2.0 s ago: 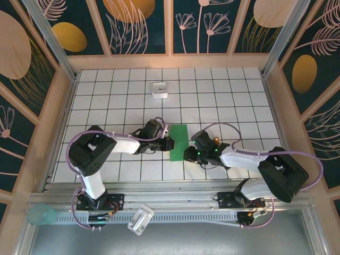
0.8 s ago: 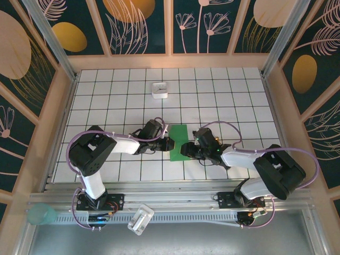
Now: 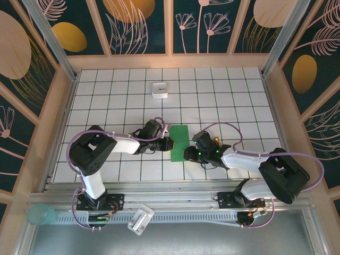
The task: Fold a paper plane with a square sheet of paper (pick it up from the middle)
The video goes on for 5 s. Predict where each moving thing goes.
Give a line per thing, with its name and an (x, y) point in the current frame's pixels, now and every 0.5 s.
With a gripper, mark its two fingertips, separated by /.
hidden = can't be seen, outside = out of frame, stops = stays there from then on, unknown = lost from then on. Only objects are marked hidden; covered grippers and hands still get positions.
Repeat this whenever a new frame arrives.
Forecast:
green paper sheet: (180, 143) (180, 142) (179, 142) (179, 140) (179, 140) (179, 140) (179, 142) (182, 136) (187, 126) (191, 116) (177, 134)
robot's left gripper: (173, 146)/(173, 146) (173, 146)/(173, 146) (173, 146)/(173, 146) (173, 146)/(173, 146) (173, 146)/(173, 146) (173, 146)/(173, 146) (173, 146)/(173, 146) (173, 146)/(173, 146) (172, 145)/(177, 146) (158, 120)/(167, 120) (146, 123)/(155, 120)
robot's right gripper: (185, 155)/(191, 156) (182, 153)/(187, 155) (181, 151)/(186, 153) (181, 149)/(186, 151) (181, 148)/(185, 149) (182, 146)/(186, 147) (182, 149)/(187, 151) (184, 151)/(187, 152) (189, 152)/(189, 152) (194, 126)/(194, 126) (177, 149)/(177, 149)

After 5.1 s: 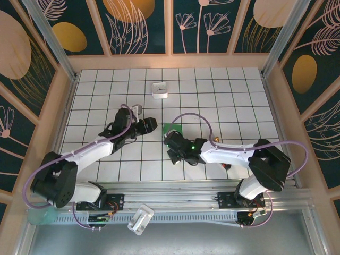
robot's left gripper: (148, 124)/(156, 122) (162, 129)/(165, 127) (169, 131)/(172, 130) stops
robot's right gripper: (175, 151)/(175, 151) (170, 156)/(170, 156) (168, 156)/(170, 155) (170, 157)/(173, 155) (172, 155)/(173, 154) (176, 147)/(176, 147) stops

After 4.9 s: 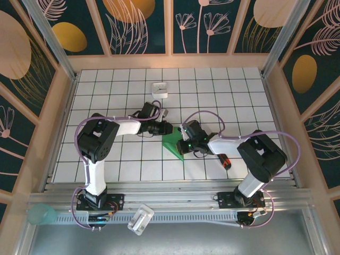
robot's left gripper: (169, 132)/(172, 131) (169, 132)/(173, 131) (170, 131)/(174, 131) (166, 125)/(171, 125) (168, 154)/(168, 154) (175, 159)/(175, 159) (179, 157)/(179, 157) (179, 157)/(179, 157) (179, 158)/(179, 158) stops

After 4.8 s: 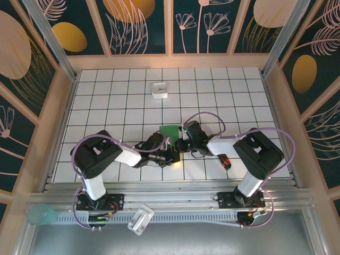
robot's left gripper: (181, 160)/(181, 160) (172, 150)/(172, 150) (174, 143)/(174, 143) (171, 147)/(171, 147) (170, 147)/(170, 147) (171, 141)/(171, 140) (167, 145)/(168, 145) (167, 142)/(168, 142) (163, 142)/(163, 142) (166, 139)/(167, 139) (168, 144)/(169, 144)

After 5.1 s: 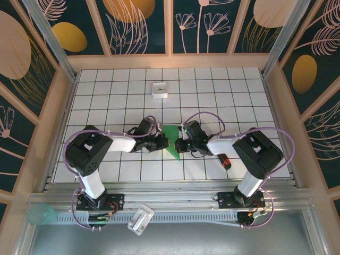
robot's right gripper: (176, 147)/(176, 147) (176, 147)/(176, 147) (181, 150)/(184, 150) (175, 153)/(177, 153) (173, 157)/(174, 157) (175, 157)/(175, 157) (176, 158)/(176, 158) (179, 160)/(179, 160) (175, 155)/(175, 155) (174, 156)/(174, 156) (177, 158)/(177, 158)

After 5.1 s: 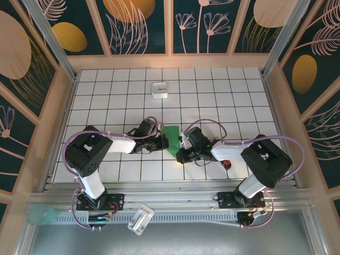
robot's left gripper: (168, 145)/(168, 145) (168, 145)/(168, 145) (168, 145)/(168, 145) (168, 145)/(168, 145) (168, 145)/(168, 145) (168, 145)/(168, 145) (168, 145)/(168, 144) (169, 143)/(170, 143) (174, 152)/(175, 152) stops

